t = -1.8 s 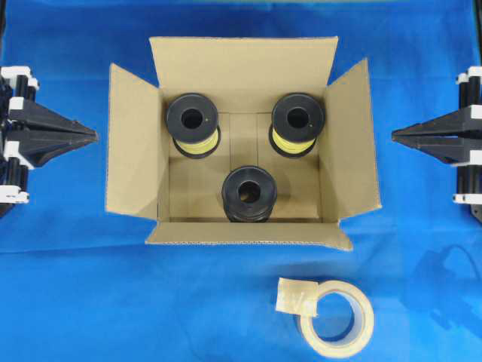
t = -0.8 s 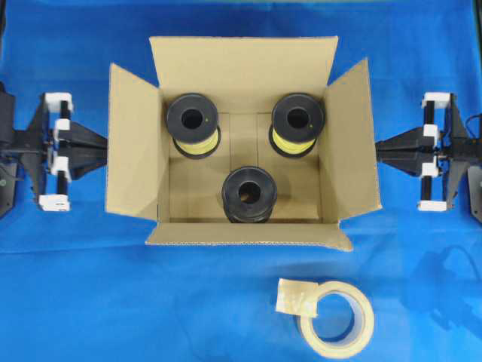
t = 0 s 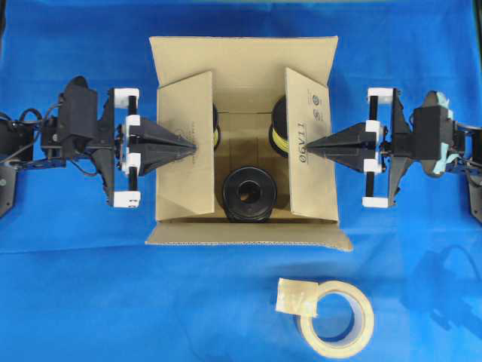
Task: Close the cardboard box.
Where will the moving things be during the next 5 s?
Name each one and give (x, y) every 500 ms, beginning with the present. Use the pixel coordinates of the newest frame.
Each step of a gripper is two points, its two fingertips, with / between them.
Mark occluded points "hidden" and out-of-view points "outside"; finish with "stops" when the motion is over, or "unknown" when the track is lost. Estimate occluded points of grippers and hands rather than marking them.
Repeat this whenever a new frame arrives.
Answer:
cardboard box: (246, 143) (246, 143) (246, 143) (246, 142) (246, 137) (246, 135) (246, 136) (246, 134) (246, 134) (246, 131) (245, 127)
robot's left gripper: (193, 148)/(193, 151) (203, 156)/(203, 159) (218, 152)/(218, 155) (255, 93)/(256, 96) (267, 71)/(268, 74) (268, 79)/(269, 82) (273, 91)/(273, 94) stops
robot's right gripper: (310, 150)/(311, 144) (293, 160)/(293, 154) (292, 160)/(292, 154) (291, 161)/(291, 155) (287, 161)/(288, 156) (287, 161)/(287, 156) (287, 162)/(288, 156) (289, 162)/(290, 156) (342, 207)/(340, 199) (340, 266)/(338, 259) (318, 188)/(317, 181)

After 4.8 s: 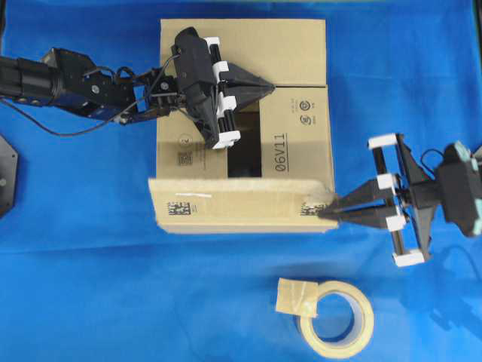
cardboard box: (245, 127) (246, 127) (246, 127) (246, 125) (246, 124) (246, 124) (246, 126) (246, 130) (246, 151) (246, 159) (246, 159)
robot's left gripper: (270, 88)/(271, 91) (269, 88)/(270, 91) (270, 90)/(271, 92) (269, 75)/(270, 79) outside outside (245, 1)/(246, 4) (245, 17)/(246, 20) (230, 61)/(231, 64) (224, 105)/(225, 108) (212, 122)/(213, 125)
robot's right gripper: (325, 221)/(324, 214) (311, 168)/(311, 162) (307, 165)/(307, 160) stops

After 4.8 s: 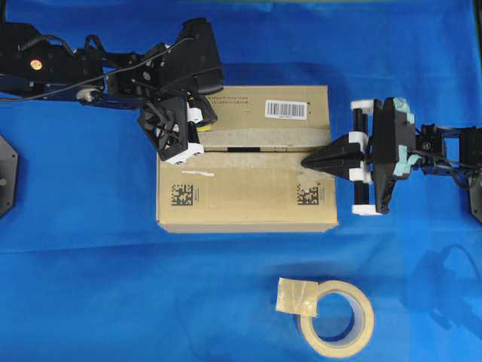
robot's left gripper: (215, 116)/(216, 119) (212, 124)/(213, 127) (213, 126)/(213, 129) (215, 126)/(216, 128) (192, 146)/(193, 149) (193, 154)/(193, 157) (186, 151)/(186, 154) stops
robot's right gripper: (305, 164)/(306, 158) (305, 162)/(306, 157) (305, 147)/(306, 142) (305, 147)/(306, 142) (305, 147)/(306, 142) (305, 147)/(306, 142) (305, 149)/(306, 143) stops

